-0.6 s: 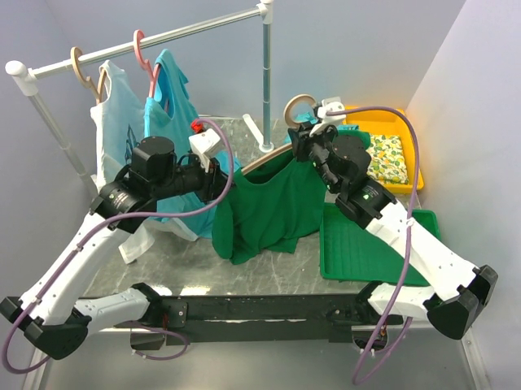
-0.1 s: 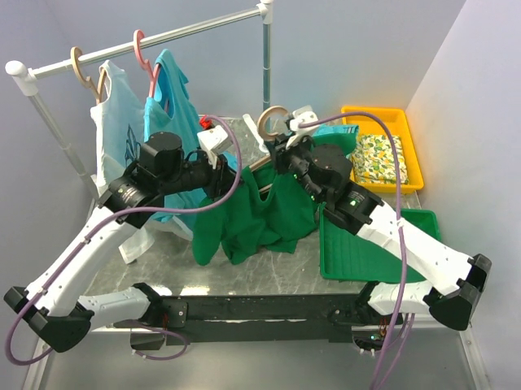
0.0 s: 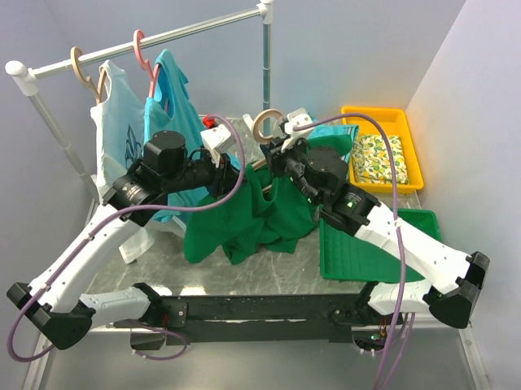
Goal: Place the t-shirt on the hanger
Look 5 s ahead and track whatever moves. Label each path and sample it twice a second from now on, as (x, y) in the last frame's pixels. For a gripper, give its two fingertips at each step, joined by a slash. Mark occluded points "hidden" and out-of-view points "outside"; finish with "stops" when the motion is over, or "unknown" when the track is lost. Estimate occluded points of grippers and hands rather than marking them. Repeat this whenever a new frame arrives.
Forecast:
green t-shirt: (260, 202) (256, 203) (252, 203) (251, 199) (249, 192) (243, 173) (241, 152) (239, 144) (219, 166) (213, 177) (216, 172)
beige wooden hanger: (274, 158) (267, 162) (260, 164) (256, 159) (251, 149) (242, 118) (241, 88) (241, 77) (222, 108) (212, 113) (209, 102)
robot's left gripper: (244, 176)/(246, 179) (241, 181)/(242, 182) (232, 184)/(234, 185) (230, 179)/(231, 180) (226, 174)/(228, 175) (214, 145)/(216, 146) (220, 110)/(222, 111) (217, 105)/(219, 105) (195, 139)/(197, 140) (184, 143)/(187, 143) (197, 125)/(199, 125)
robot's right gripper: (260, 144)/(265, 142) (250, 150)/(271, 140) (287, 150)/(308, 144) (278, 156)/(290, 153) (301, 135)/(301, 135) (290, 154)/(309, 151) (251, 210)/(269, 203) (206, 252)/(222, 241) (226, 215)/(246, 216) (244, 174)/(264, 181) (238, 158)/(257, 163)

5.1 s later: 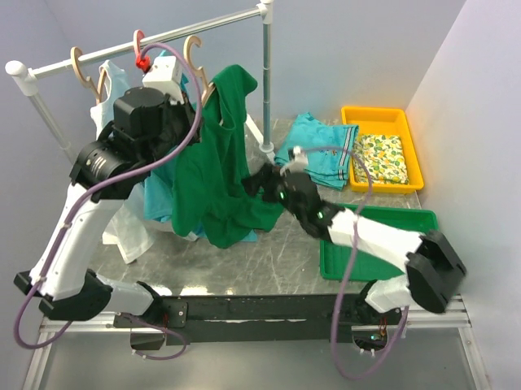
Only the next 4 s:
green t-shirt: (221, 165) (222, 158) (217, 140) (217, 134) (217, 134) (224, 135) stops
beige wooden hanger: (210, 94) (211, 85) (208, 74) (209, 68) (202, 60) (215, 62) stops
robot's left gripper: (200, 118)/(202, 118) (206, 109)/(208, 109) (199, 101)/(201, 101) (202, 92)/(204, 92) (200, 83)/(202, 82) (208, 90)/(216, 90) (201, 88)/(235, 95) (253, 187)/(278, 199) (260, 217)/(285, 227)
robot's right gripper: (241, 180)/(259, 183) (196, 239)/(213, 236) (212, 172)/(231, 177) (208, 160)/(228, 163) (214, 152)/(233, 156) (220, 163)/(239, 166) (244, 164)/(264, 168) (308, 186)/(325, 194) (315, 198)/(333, 207)

